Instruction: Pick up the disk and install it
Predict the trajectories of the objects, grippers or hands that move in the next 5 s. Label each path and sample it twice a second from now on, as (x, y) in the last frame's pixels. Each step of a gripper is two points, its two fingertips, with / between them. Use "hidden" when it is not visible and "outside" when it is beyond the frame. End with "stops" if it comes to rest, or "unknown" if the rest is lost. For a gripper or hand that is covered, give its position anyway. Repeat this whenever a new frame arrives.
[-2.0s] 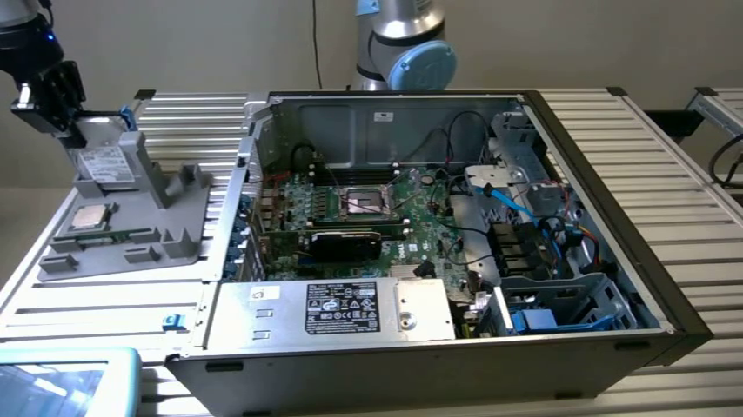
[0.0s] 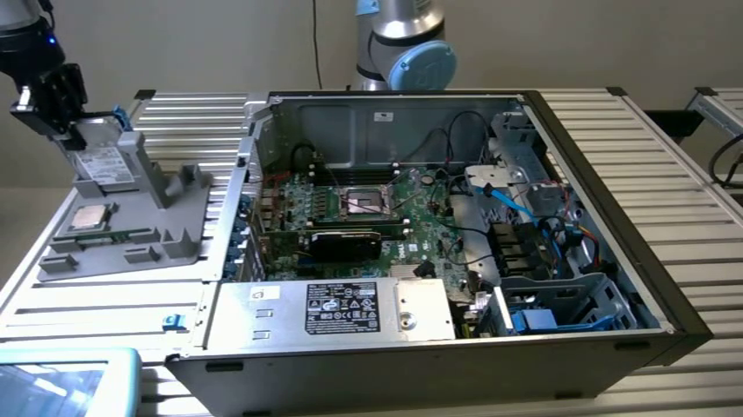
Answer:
hard disk in blue caddy: (104, 153) (103, 151) (101, 149) (98, 145) (91, 132) (84, 120) (77, 108) (73, 94) (72, 79) (73, 69) (75, 59)
gripper: (91, 141)/(81, 156) (89, 143)/(82, 154) (87, 141)/(80, 152) (83, 135)/(75, 146) (75, 123)/(67, 134) (67, 111)/(59, 122) (58, 97)/(49, 108) (53, 83)/(44, 93) (51, 68)/(41, 78) (55, 59)/(45, 68) (58, 50)/(48, 59)

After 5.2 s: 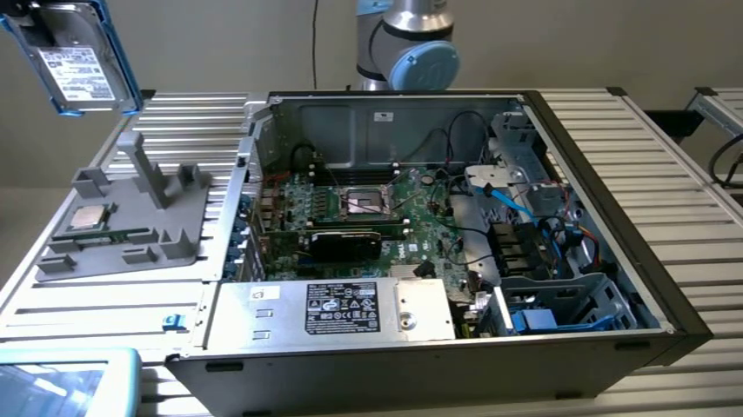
hard disk in blue caddy: (77, 56) (80, 46) (84, 39) (91, 34) (101, 30) (111, 26) (119, 23) (124, 24) (128, 24) (142, 23) (162, 22)
gripper: (58, 44)/(48, 53) (60, 33)/(50, 42) (63, 25)/(53, 34) (72, 21)/(62, 30) (84, 17)/(75, 26) (96, 11)/(87, 19) (99, 8)/(90, 16) (99, 8)/(90, 16) (108, 8)/(100, 16) (125, 6)/(117, 15) (143, 5)/(136, 13)

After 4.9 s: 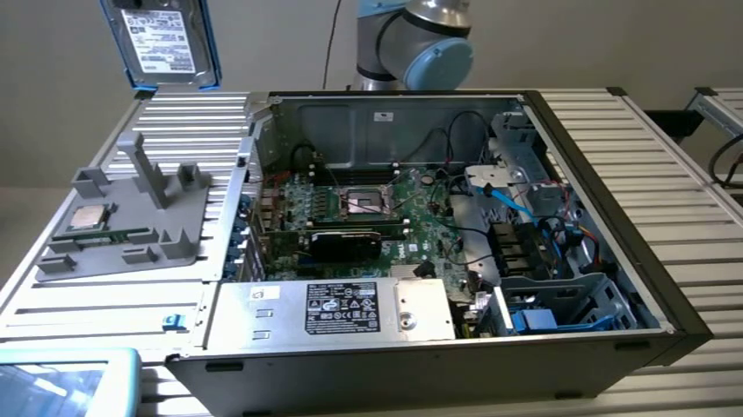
hard disk in blue caddy: (158, 22) (176, 21) (194, 21) (211, 22) (226, 24) (239, 27) (252, 30) (263, 33) (275, 37) (286, 41) (298, 45)
gripper: (140, 5)/(132, 14) (158, 3)/(151, 12) (175, 3)/(170, 12) (192, 4)/(187, 12) (207, 5)/(203, 14) (220, 7)/(216, 17) (232, 10)/(229, 20) (243, 13)/(240, 23) (252, 16)/(250, 27) (263, 19)/(262, 30) (277, 23)/(276, 34)

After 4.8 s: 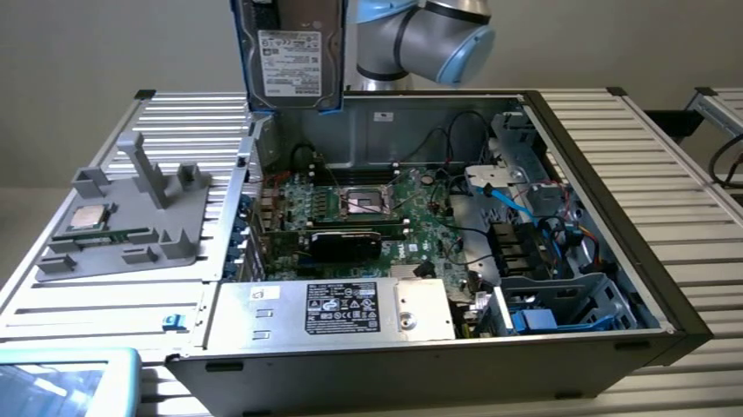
hard disk in blue caddy: (293, 43) (306, 48) (317, 53) (326, 59) (339, 64) (356, 67) (376, 69) (395, 74) (413, 80) (430, 86) (446, 92)
gripper: (271, 21)/(270, 32) (285, 25)/(284, 37) (297, 29)/(297, 42) (305, 34)/(305, 47) (315, 39)/(315, 52) (337, 41)/(339, 55) (359, 43)/(362, 57) (374, 47)/(378, 61) (389, 52)/(394, 67) (407, 58)/(413, 74) (423, 64)/(430, 81)

